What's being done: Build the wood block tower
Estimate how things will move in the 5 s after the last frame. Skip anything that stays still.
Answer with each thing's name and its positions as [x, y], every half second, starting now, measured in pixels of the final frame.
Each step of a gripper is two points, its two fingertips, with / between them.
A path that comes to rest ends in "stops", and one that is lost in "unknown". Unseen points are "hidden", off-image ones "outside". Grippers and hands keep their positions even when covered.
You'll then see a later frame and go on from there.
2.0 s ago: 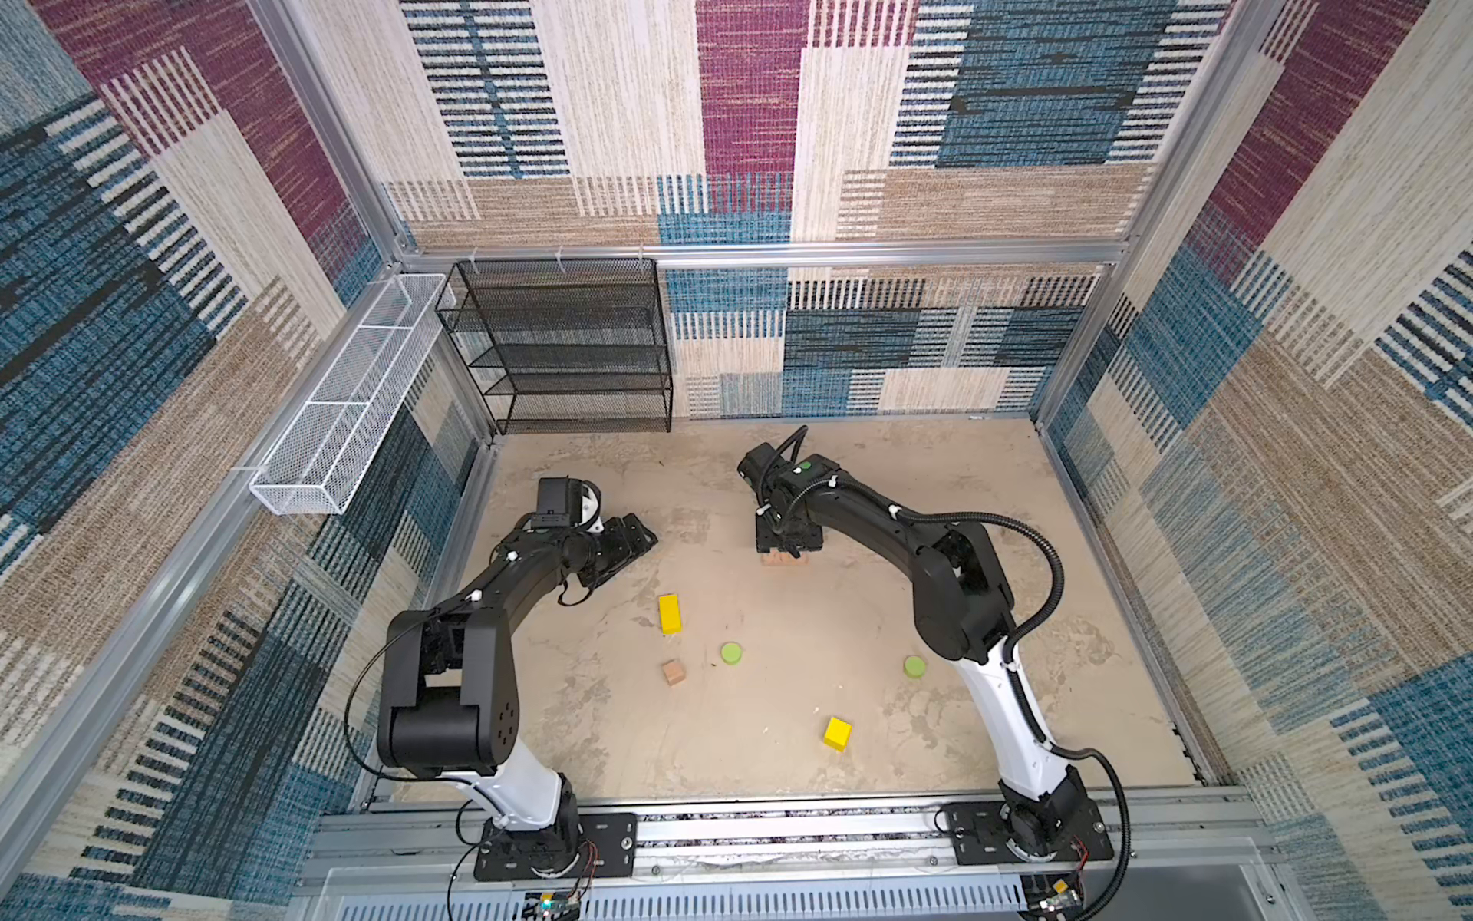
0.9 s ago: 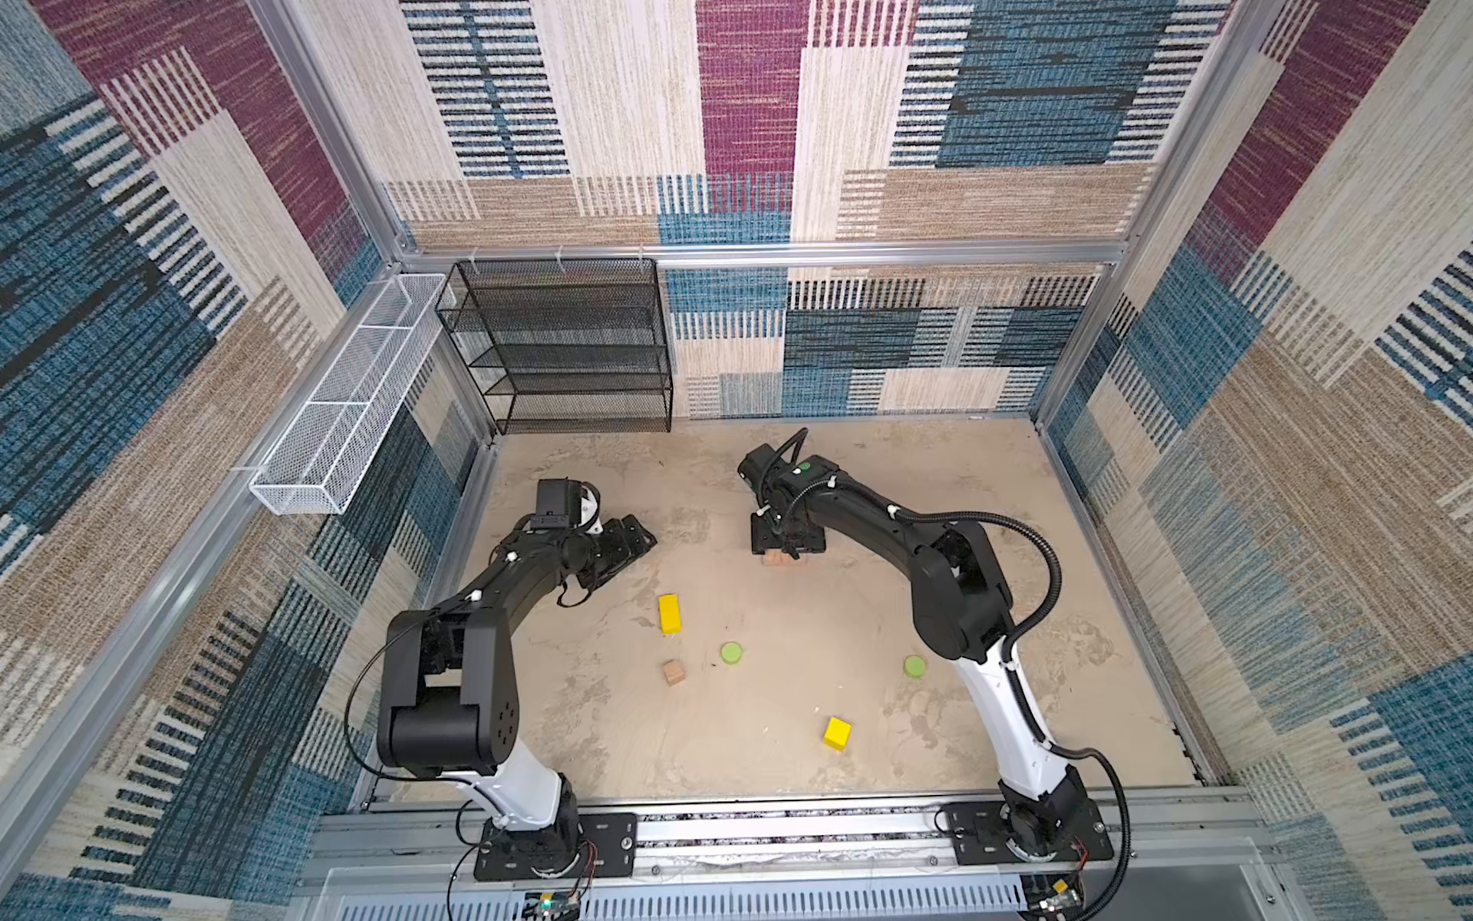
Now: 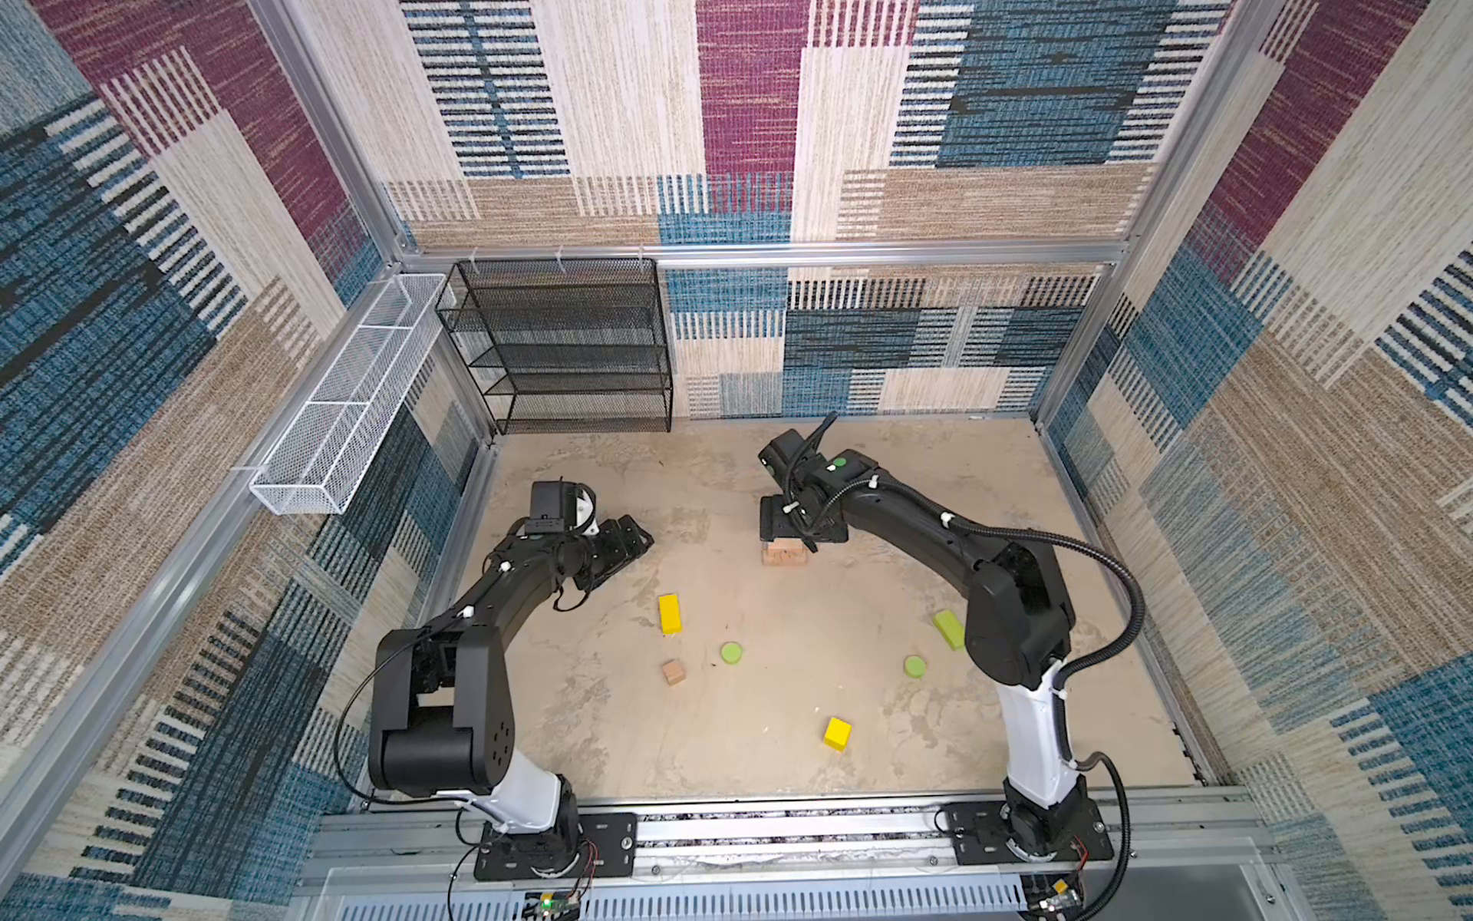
robot's left gripper: [616, 566]/[651, 541] [609, 569]/[645, 545] [628, 594]/[670, 577] [640, 612]/[686, 604] [660, 624]/[694, 621] [677, 624]/[693, 624] [697, 608]/[714, 612] [772, 590]/[787, 601] [842, 607]/[853, 622] [863, 628]/[871, 644] [859, 630]/[870, 654]
robot's right gripper: [770, 529]/[821, 530] [791, 524]/[848, 526] [831, 478]/[882, 486] [857, 484]/[907, 494] [867, 484]/[916, 496] [862, 487]/[911, 500] [868, 486]/[918, 499] [906, 483]/[956, 501] [970, 491]/[1021, 518] stops

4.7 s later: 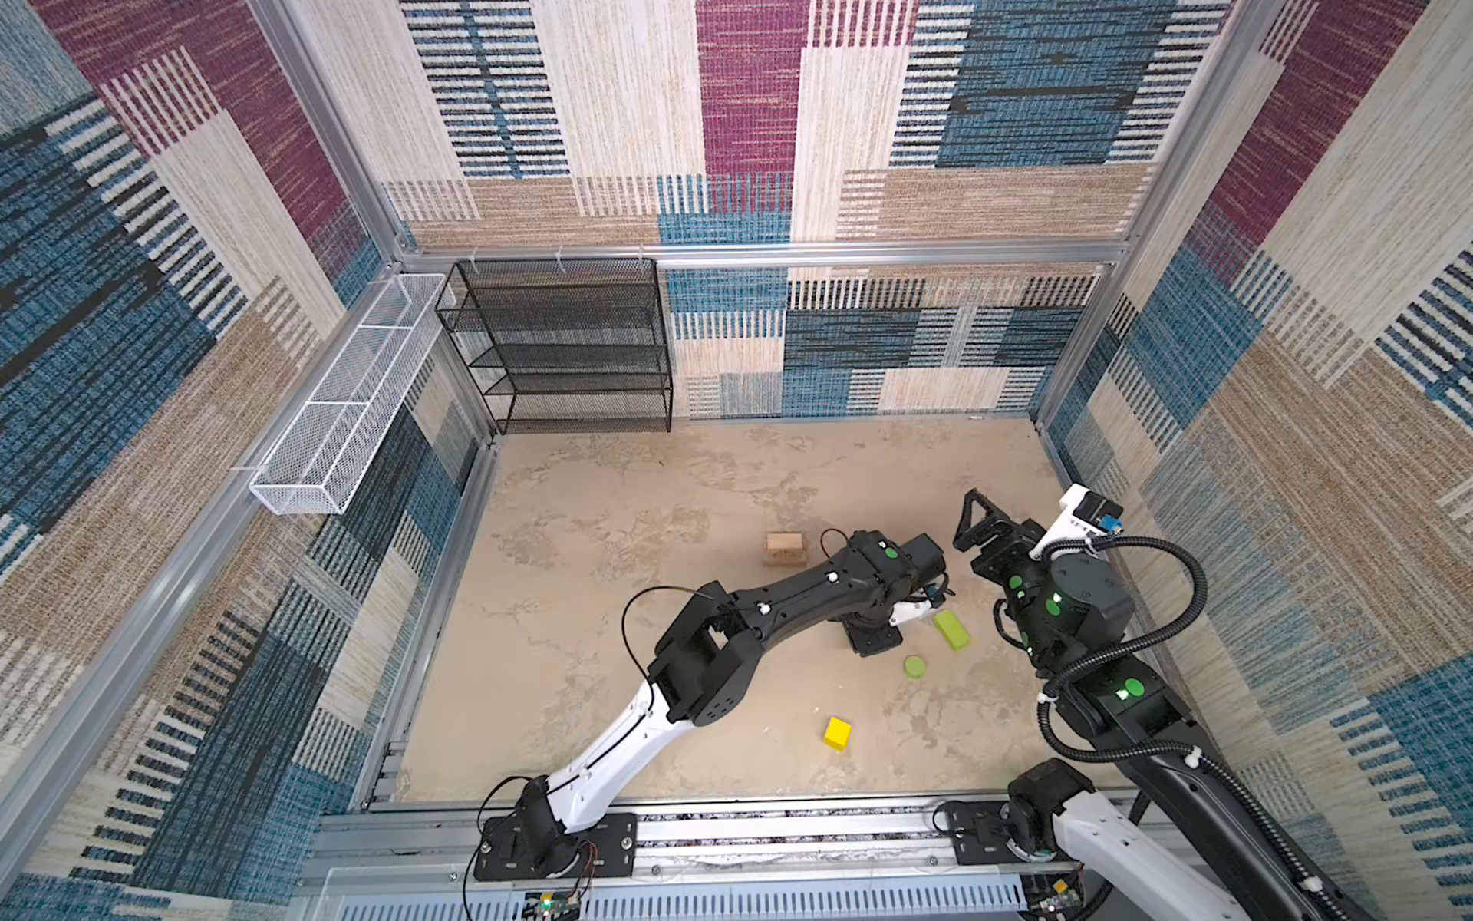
robot's left gripper: [860, 633]/[867, 650] [858, 623]/[873, 658] [856, 600]/[881, 656] [857, 554]/[889, 610] [798, 510]/[849, 540] [780, 519]/[839, 539] [802, 523]/[859, 544] [804, 532]/[865, 557] [740, 507]/[805, 519] [661, 507]/[722, 505] [647, 528]/[705, 524]
robot's right gripper: [970, 494]/[1022, 522] [968, 494]/[1020, 522] [968, 494]/[1020, 521] [963, 492]/[1014, 518] [943, 487]/[995, 511] [945, 467]/[1004, 497] [941, 459]/[1002, 489] [938, 473]/[998, 502] [894, 535]/[946, 548] [858, 613]/[912, 614] [841, 639]/[897, 633]

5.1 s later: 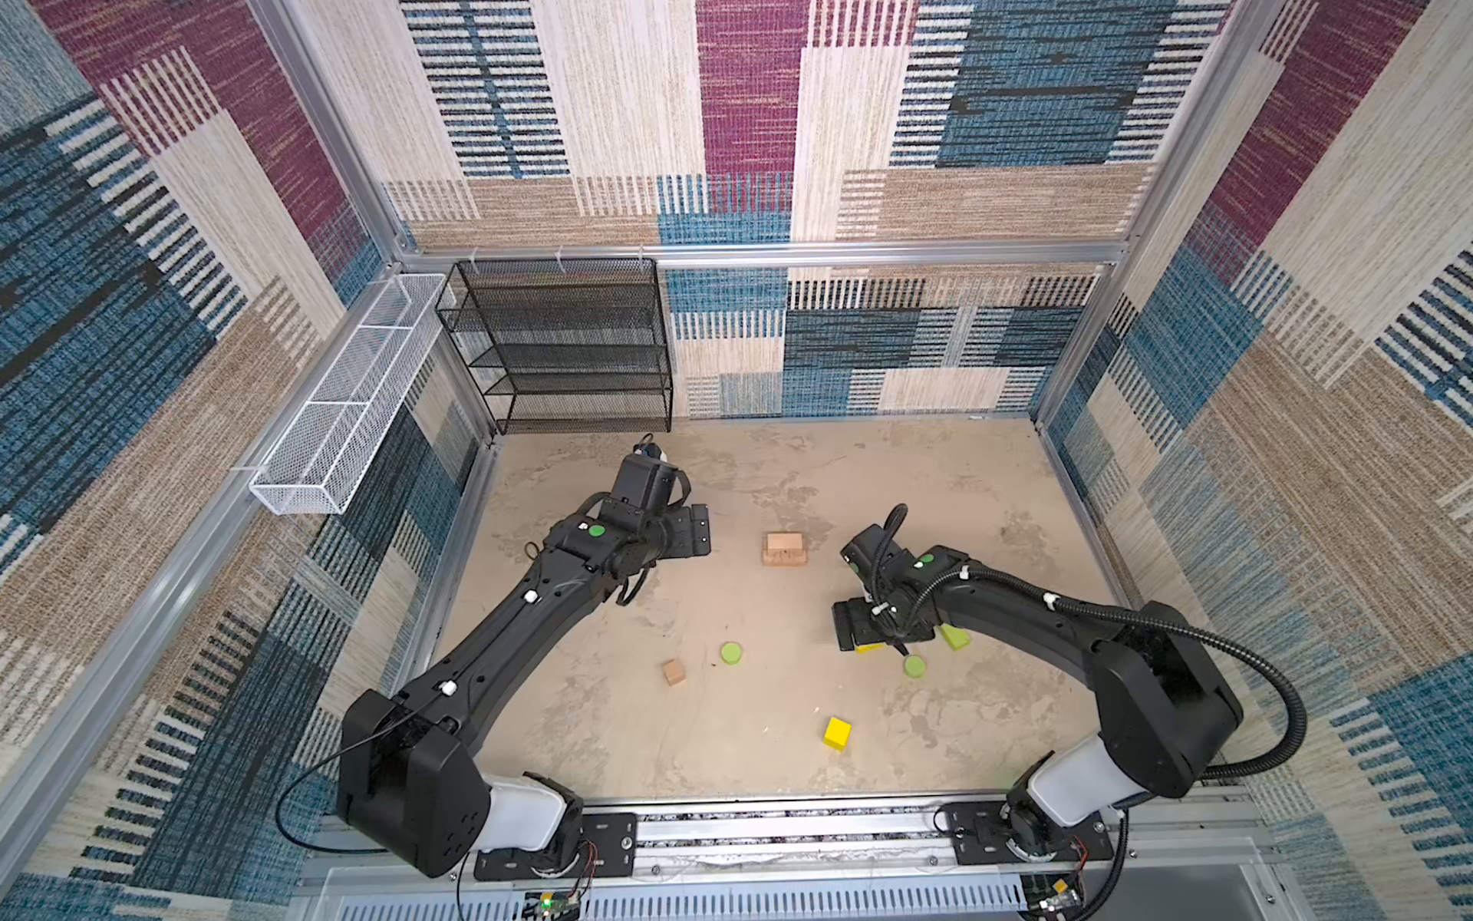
robot's left gripper: [646, 530]/[704, 525] [648, 530]/[705, 526] [649, 531]/[704, 525] [651, 533]/[704, 528] [654, 533]/[706, 527] [654, 532]/[705, 526] [653, 533]/[704, 527] [648, 533]/[700, 527] [631, 539]/[683, 530] stops
robot's right gripper: [841, 638]/[896, 631] [844, 645]/[899, 633] [841, 646]/[891, 633] [843, 646]/[883, 638] [846, 647]/[883, 640] [843, 647]/[882, 640] [841, 649]/[880, 642] [833, 624]/[868, 618] [795, 555]/[831, 549] [779, 539]/[813, 537] [773, 536]/[808, 534]

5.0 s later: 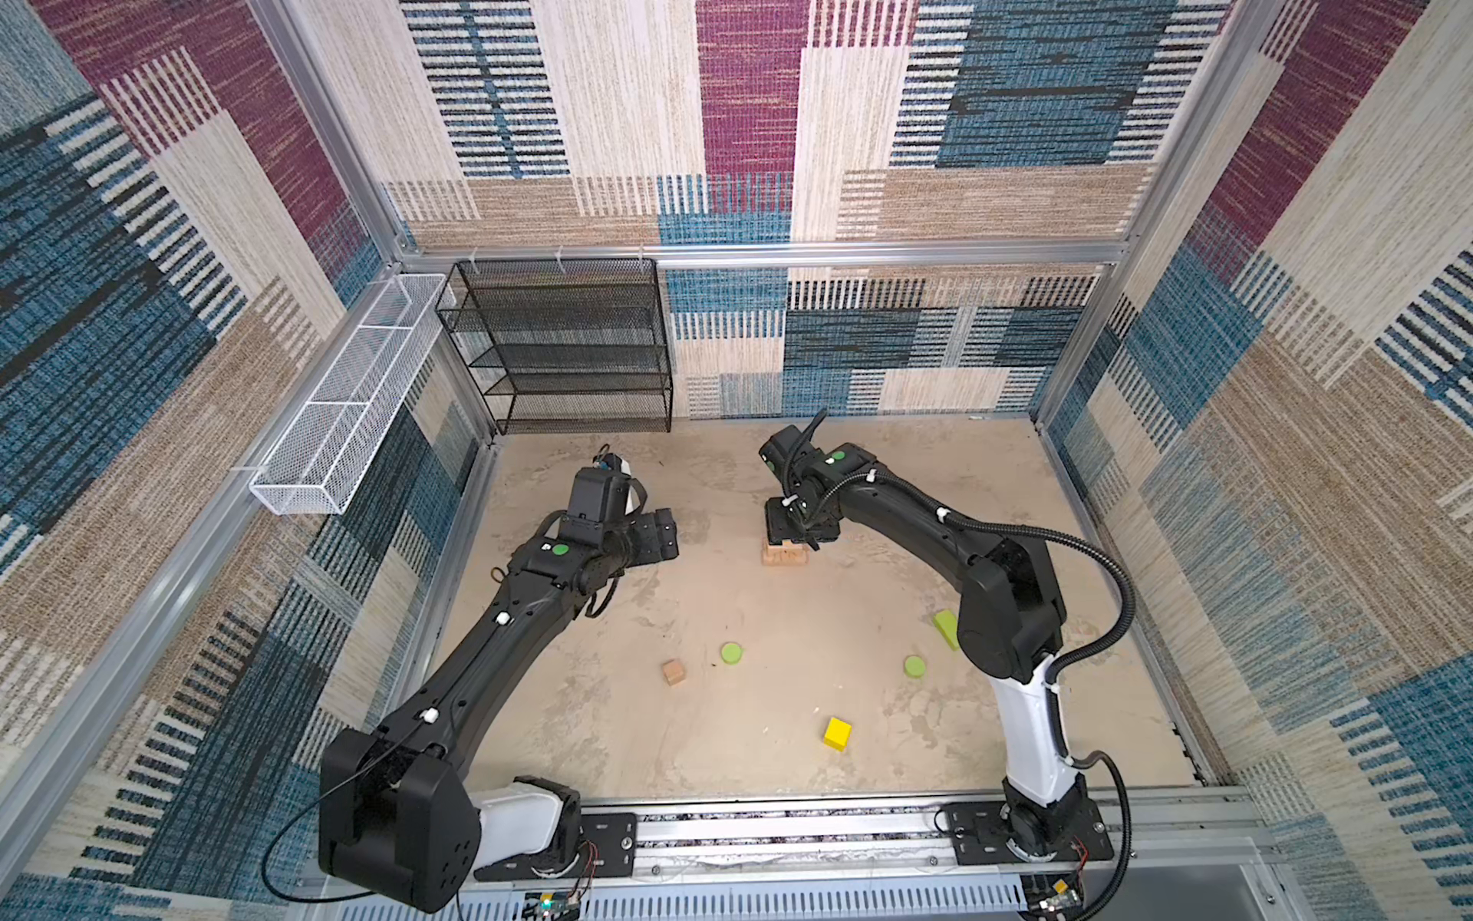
robot's right gripper: [773, 536]/[808, 534] [768, 536]/[802, 534] [770, 537]/[804, 535] [769, 538]/[804, 536] [768, 540]/[806, 538] [767, 541]/[805, 540] [768, 543]/[805, 542] [766, 542]/[804, 542] [763, 543]/[811, 543] [770, 533]/[826, 534] [772, 485]/[828, 488]

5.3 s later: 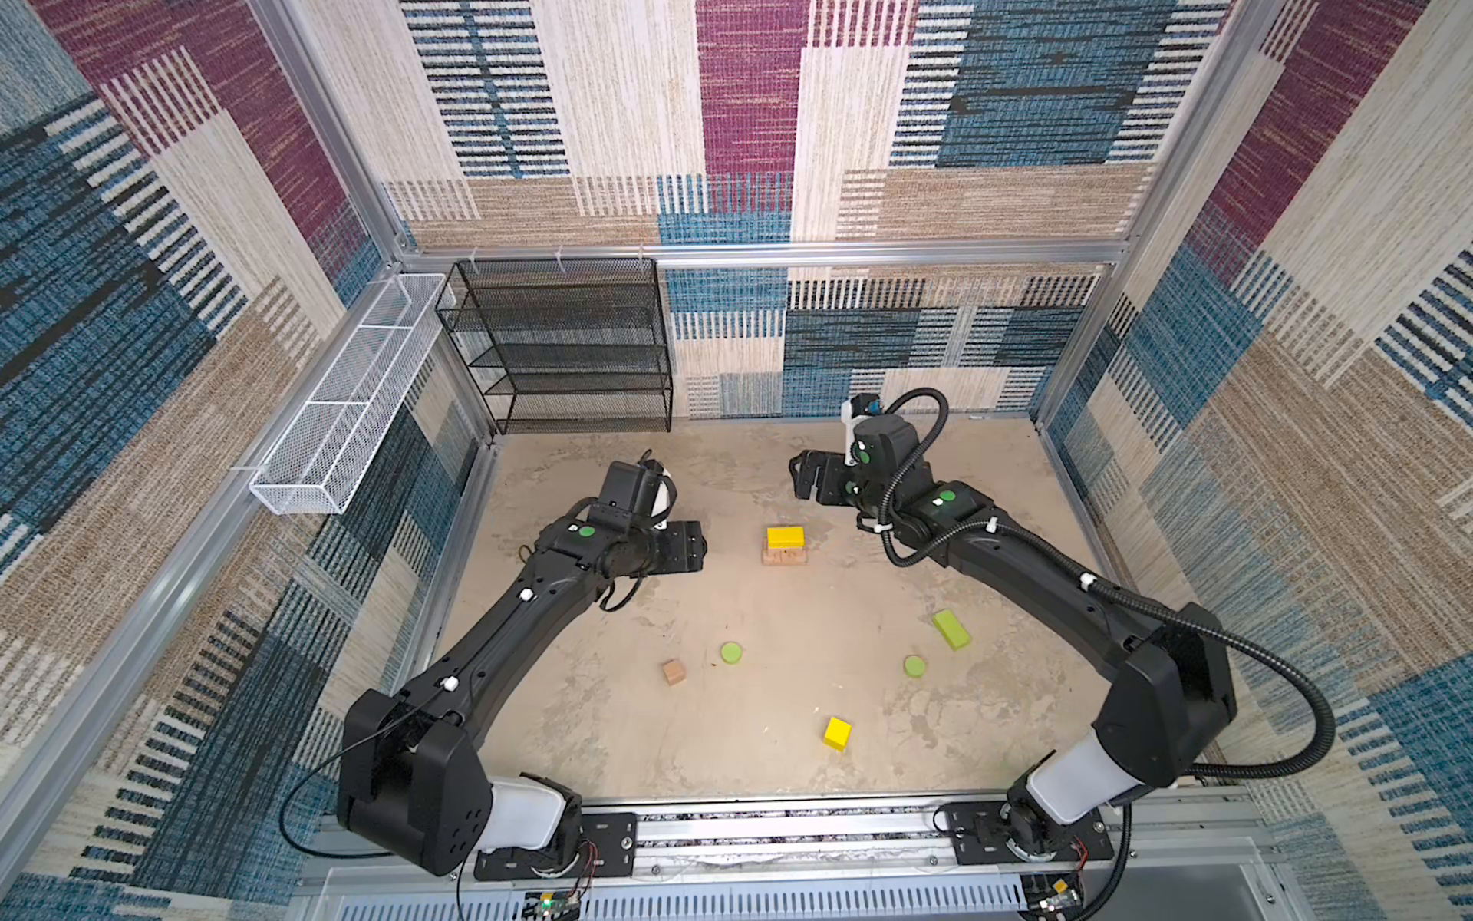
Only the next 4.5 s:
robot's left gripper: [661, 552]/[705, 548] [705, 608]/[749, 618] [707, 648]/[749, 663] [716, 652]/[748, 660] [714, 652]/[742, 656] [721, 654]/[743, 657] [720, 654]/[743, 657] [722, 654]/[741, 656] [733, 606]/[752, 610] [768, 536]/[786, 543]
robot's right gripper: [793, 463]/[847, 468] [836, 482]/[884, 494] [877, 483]/[925, 500] stops

